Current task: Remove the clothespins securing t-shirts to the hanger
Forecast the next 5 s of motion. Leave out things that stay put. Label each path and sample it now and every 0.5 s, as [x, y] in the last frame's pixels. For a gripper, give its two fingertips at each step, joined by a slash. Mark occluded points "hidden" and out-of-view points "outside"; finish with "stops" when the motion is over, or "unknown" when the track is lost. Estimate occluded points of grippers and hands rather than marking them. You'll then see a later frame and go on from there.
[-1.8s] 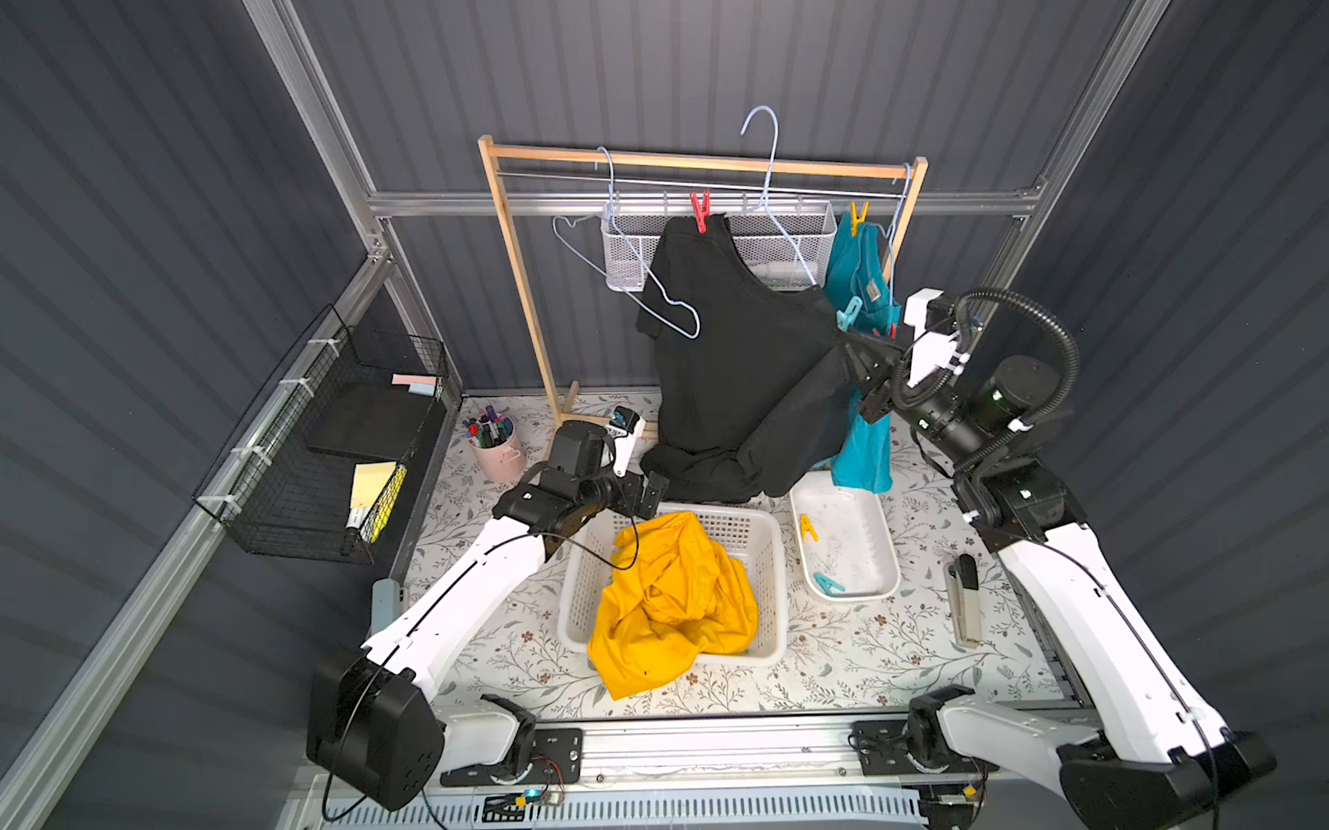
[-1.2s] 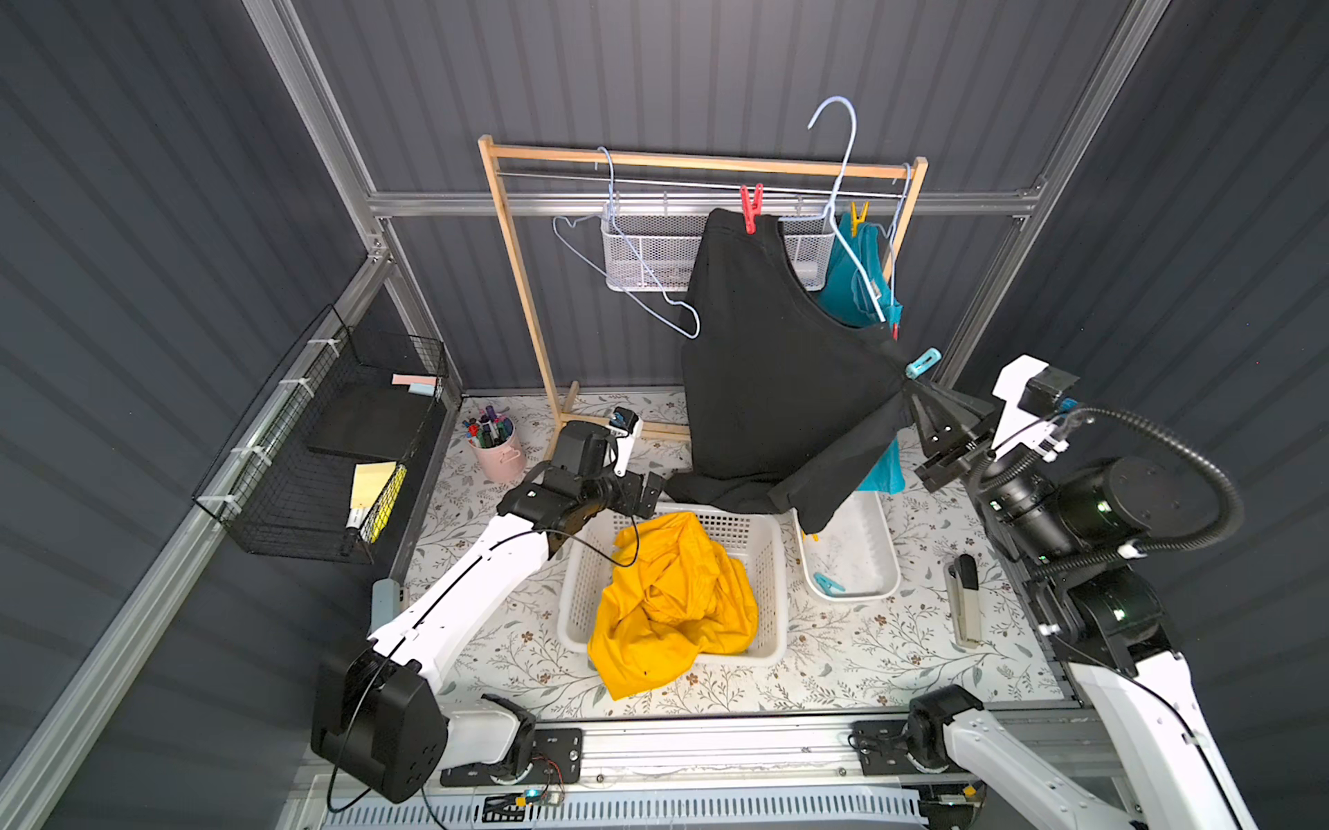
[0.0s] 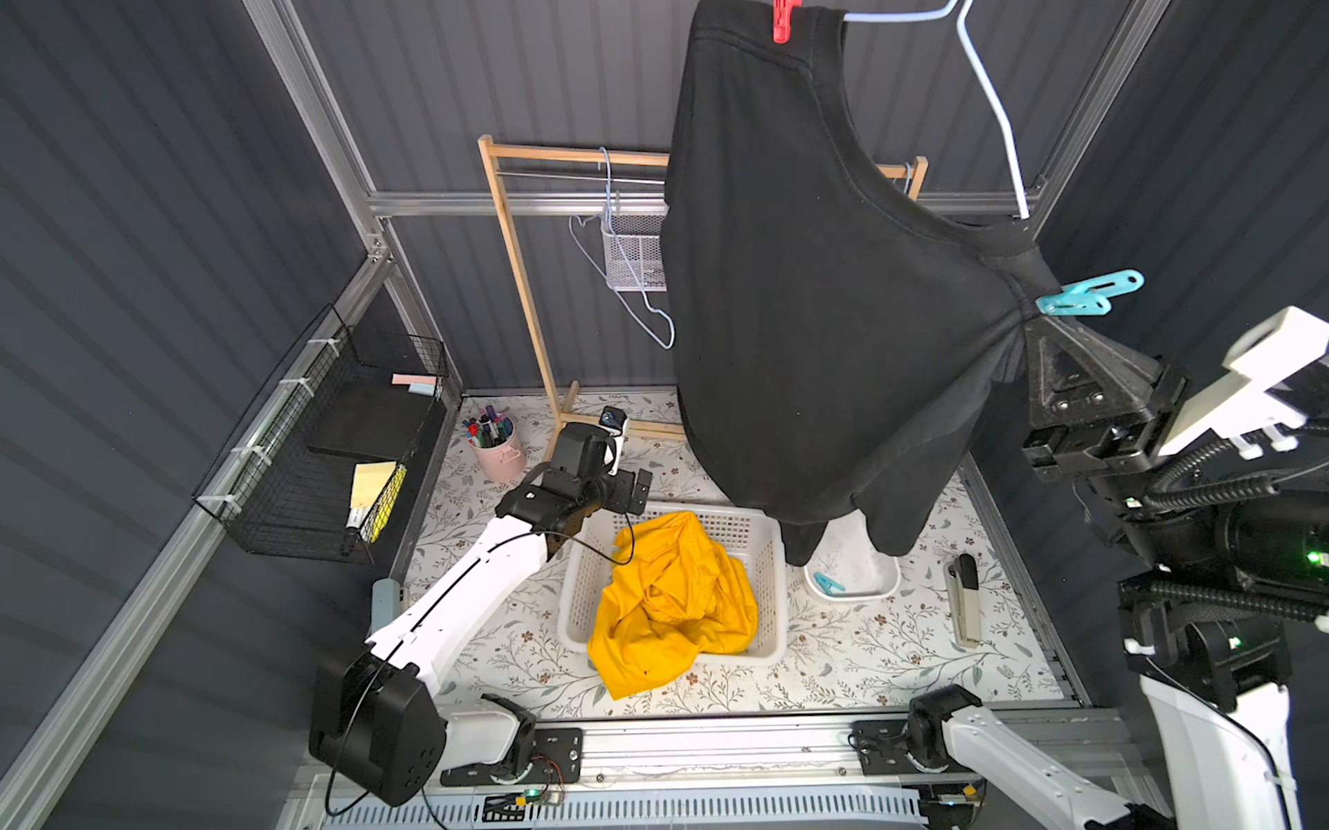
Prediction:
black t-shirt: [827, 301] [814, 290] [808, 293] [772, 352] [749, 419] [737, 468] [728, 507] [718, 545] [713, 567] [711, 579] [709, 582]
pale blue wire hanger: [905, 129] [885, 87] [879, 55] [812, 126] [763, 229] [740, 306] [721, 368] [703, 425] [687, 463] [672, 487] [667, 493]
red clothespin: [785, 10] [733, 4] hidden [640, 143] [632, 196] [619, 283] [607, 357] [595, 427] hidden hidden hidden
turquoise clothespin: [1090, 295] [1126, 243] [1162, 190] [1058, 245] [972, 335] [934, 402] [893, 444] [851, 480] [820, 499] [794, 509] [785, 517]
robot's left gripper: [591, 456]/[643, 471] [575, 452]/[630, 464] [561, 448]/[618, 458] [544, 447]/[604, 456] [540, 439]/[603, 450] [534, 452]/[598, 463] [529, 464]/[594, 475] [540, 470]/[602, 478] [555, 449]/[615, 462] [592, 451]/[643, 461] [625, 448]/[651, 453]
robot's right gripper: [1029, 315]/[1032, 312] [1064, 279]/[1066, 274] [1123, 219]/[1123, 214] [1000, 283]/[1000, 279] [936, 370]/[936, 366] [906, 432]/[906, 428] [882, 478]/[882, 474] [844, 510]/[844, 506] [818, 521]/[818, 519] [792, 533]/[792, 530] [792, 535]/[792, 533]

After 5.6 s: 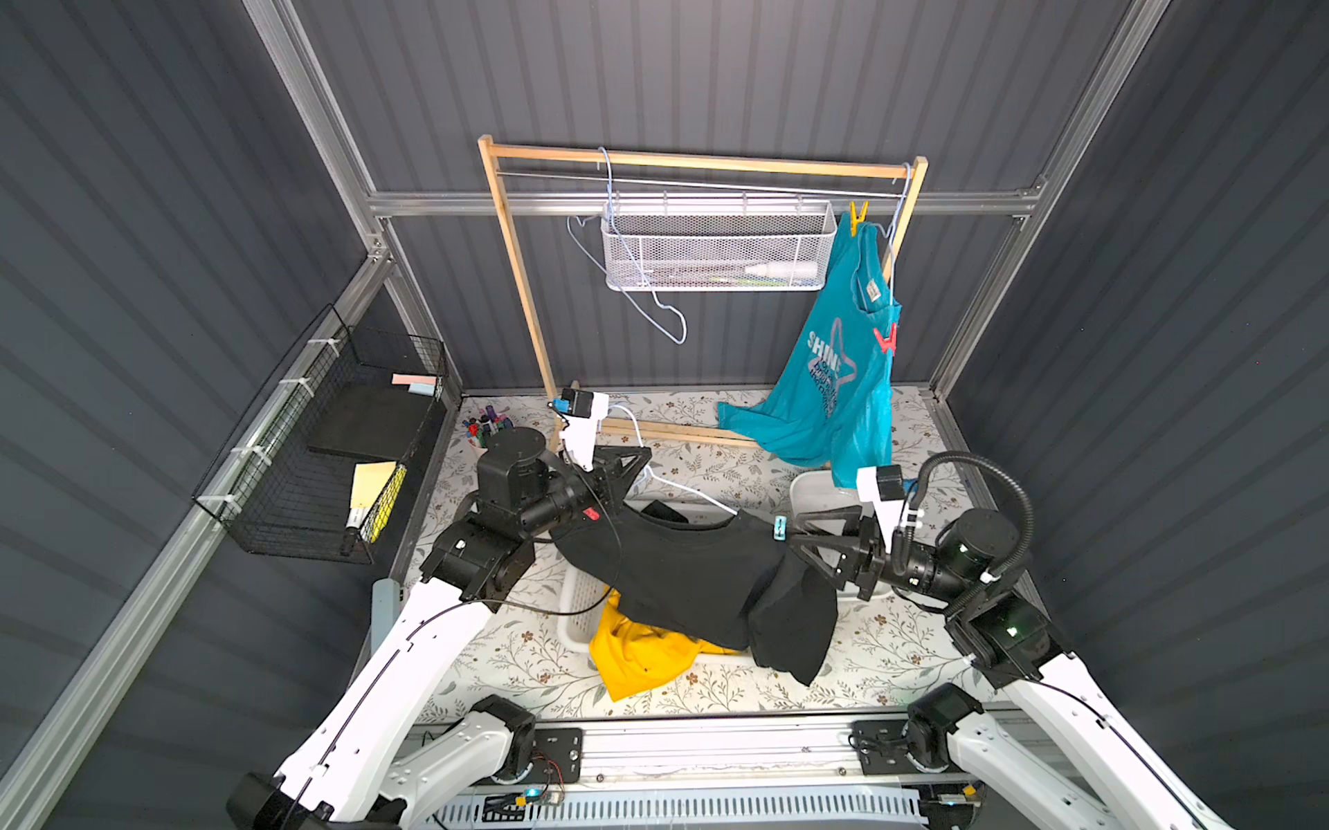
turquoise clothespin: [779, 527] [774, 550] [767, 575] [757, 581] [749, 575] [748, 571] hidden hidden hidden hidden hidden
robot's left gripper: [647, 450]/[649, 451] [661, 448]/[662, 449] [683, 457]/[684, 458] [672, 470]/[674, 472] [660, 464]/[661, 465] stops
robot's right gripper: [791, 541]/[797, 520] [806, 561]/[825, 516] [815, 568]/[842, 518] [813, 584]/[838, 525] [764, 603]/[779, 538] [745, 593]/[757, 542] [743, 576]/[752, 546] stops

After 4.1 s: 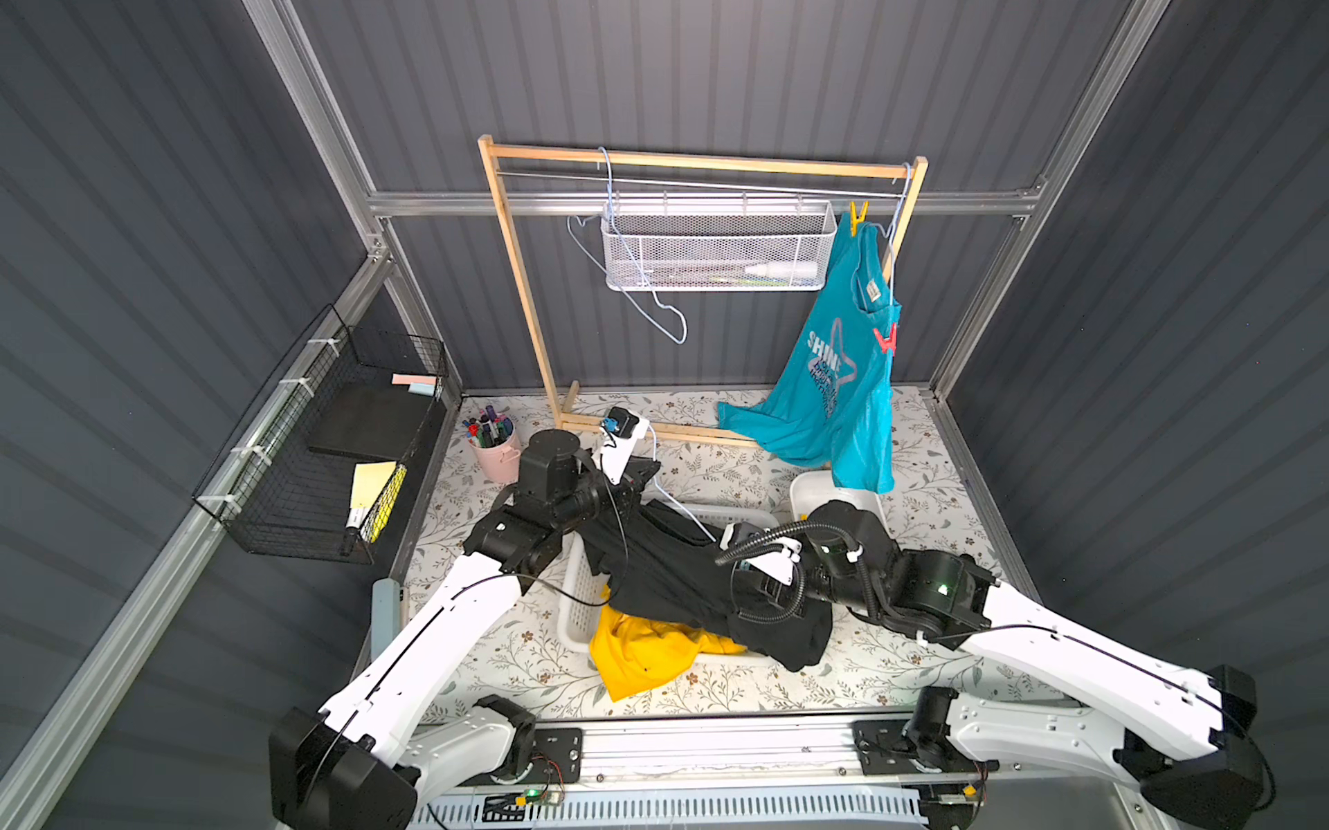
robot's left gripper: [653, 458]/[654, 460] [653, 458]/[654, 459] [653, 458]/[654, 459] [653, 458]/[654, 459] [653, 458]/[654, 459] [653, 458]/[654, 459] [654, 458]/[655, 459] [654, 458]/[655, 459] [661, 461]/[662, 463] [668, 459]/[670, 460] [705, 463]/[707, 464]
robot's right gripper: [737, 572]/[746, 546] [738, 570]/[747, 546] [742, 563]/[746, 553] [758, 536]/[762, 529] [811, 499]/[821, 491] [852, 494]/[885, 481] [820, 514]/[868, 488] [793, 531]/[844, 490] [764, 549]/[804, 500] [763, 551]/[800, 500] [728, 542]/[762, 497]

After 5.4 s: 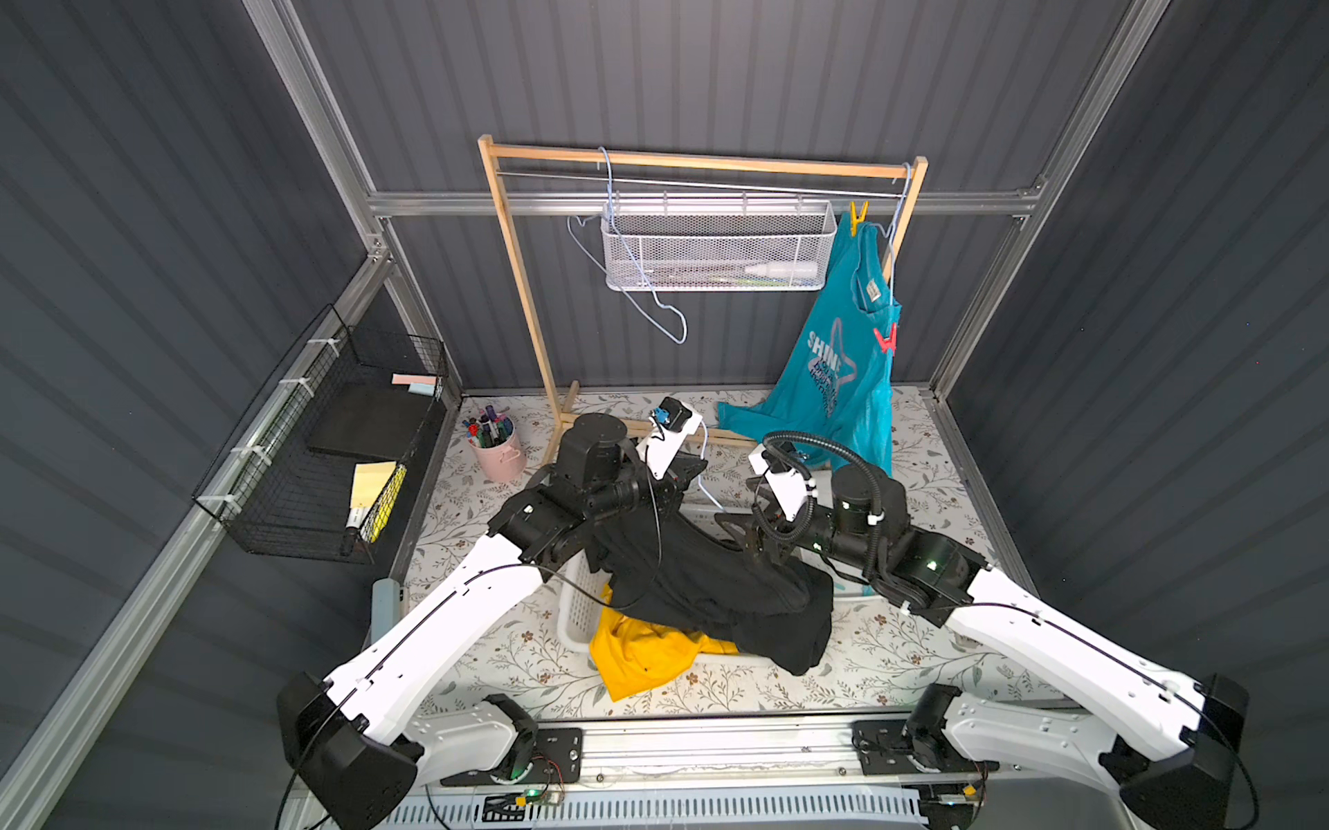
pale blue wire hanger: [694, 510] [696, 510] [698, 510] [702, 513] [706, 518] [714, 529] [720, 539] stops
robot's left gripper: [703, 459]/[704, 461] [705, 457]/[707, 459] [707, 461]/[709, 463] [642, 457]/[693, 491] [611, 466]/[653, 517] [629, 454]/[642, 519] [637, 449]/[636, 516] [646, 476]/[639, 529] [646, 490]/[641, 525] [643, 500]/[641, 513] [640, 500]/[638, 512]
robot's right gripper: [716, 518]/[747, 484] [707, 513]/[722, 497] [708, 507]/[710, 504] [714, 517]/[715, 515] [725, 529]/[727, 526] [729, 539]/[730, 536] [740, 549]/[741, 545] stops

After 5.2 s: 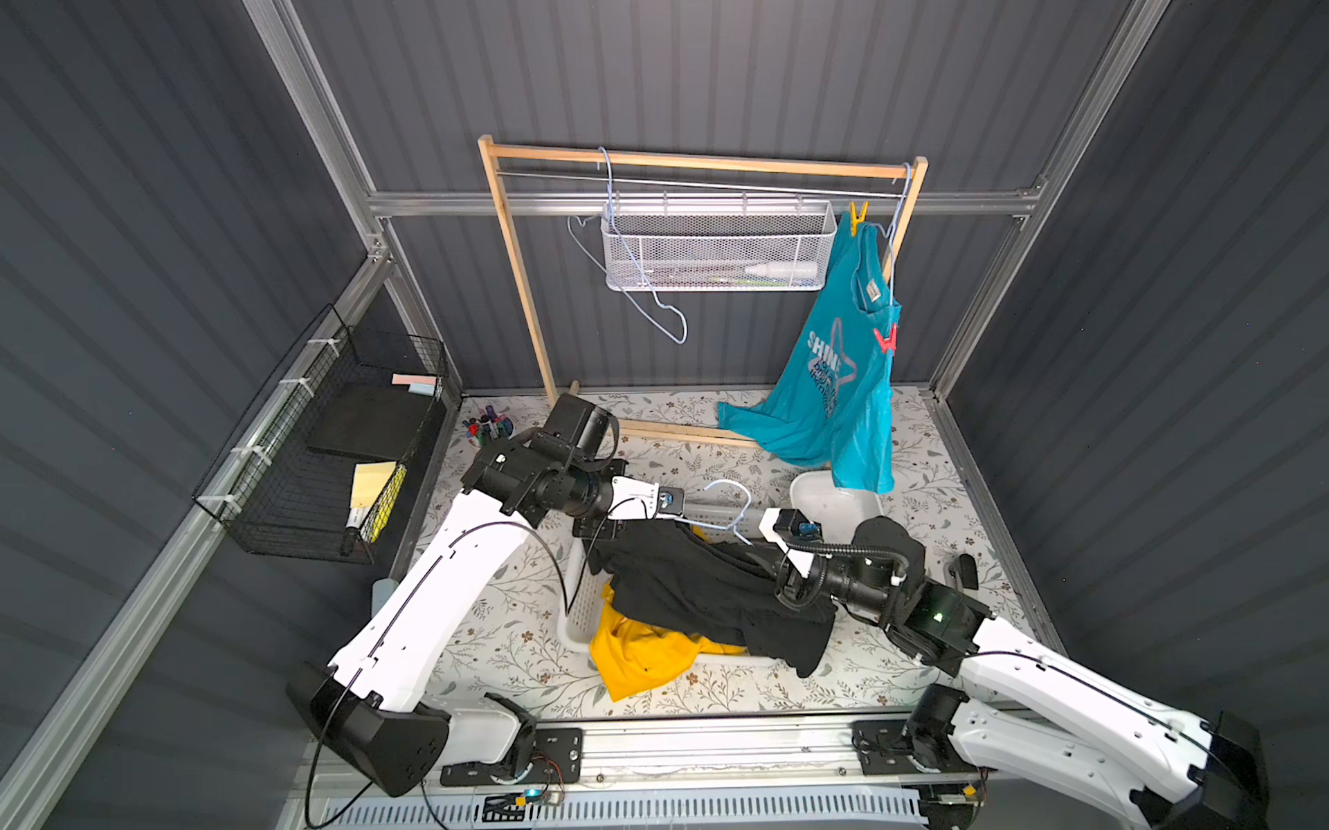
pale blue wire hanger: [718, 537] [716, 537] [716, 537] [716, 539] [716, 539] [716, 539] [715, 539] [701, 533] [684, 525] [691, 523] [700, 529]
red clothespin: hidden hidden hidden hidden hidden hidden hidden [660, 548] [668, 552] [693, 557] [734, 559]
robot's left gripper: [638, 499]/[637, 511] [638, 487]/[636, 515] [633, 485]/[630, 511] [627, 498]/[626, 515] [628, 494]/[626, 519] [631, 500]/[630, 509] [624, 509]/[624, 514] [634, 525]/[634, 530] [644, 541]/[645, 546] [669, 550]/[669, 555] [705, 550]/[705, 557]
robot's right gripper: [739, 547]/[740, 544] [737, 547]/[739, 544] [738, 548]/[739, 545] [738, 549]/[740, 546] [738, 549]/[740, 546] [738, 549]/[740, 546] [741, 549]/[742, 546] [721, 545]/[722, 543] [693, 536]/[696, 532] [709, 545]/[732, 517] [765, 549]/[808, 510]

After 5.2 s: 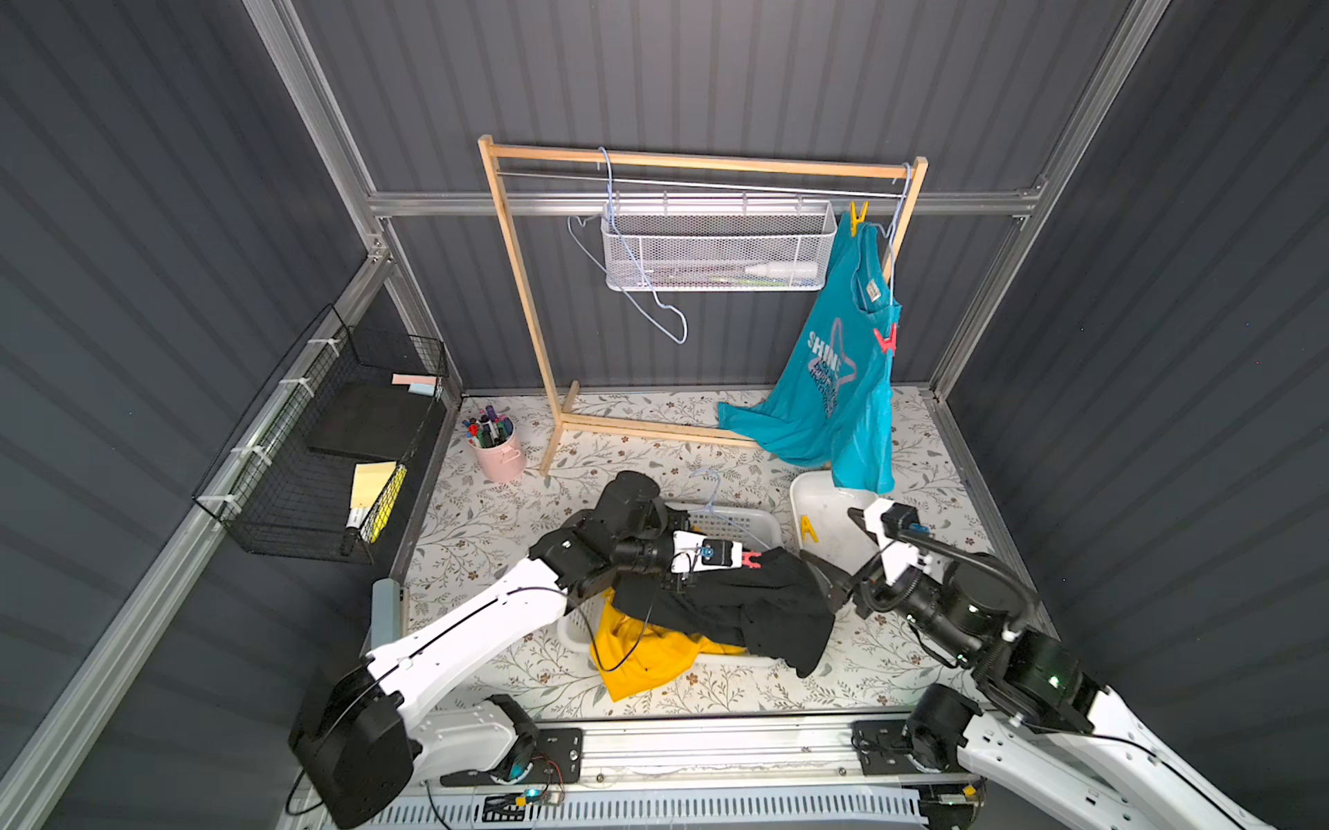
red clothespin: [750, 560] hidden [841, 566] stops
robot's left gripper: [728, 548]/[728, 556] [809, 530]/[808, 541] [836, 506]/[835, 547] [815, 492]/[818, 547] [798, 476]/[808, 532] [709, 424]/[741, 468] [625, 425]/[674, 453] [586, 458]/[637, 465] [600, 469]/[649, 477] stops
robot's right gripper: [801, 551]/[847, 512] [869, 568]/[925, 527] [881, 579]/[938, 539] [875, 580]/[932, 542] [842, 580]/[892, 537] [797, 562]/[842, 519] [746, 532]/[783, 500] [721, 534]/[747, 520] [715, 526]/[733, 516] [714, 532]/[726, 527] [716, 528]/[718, 527]

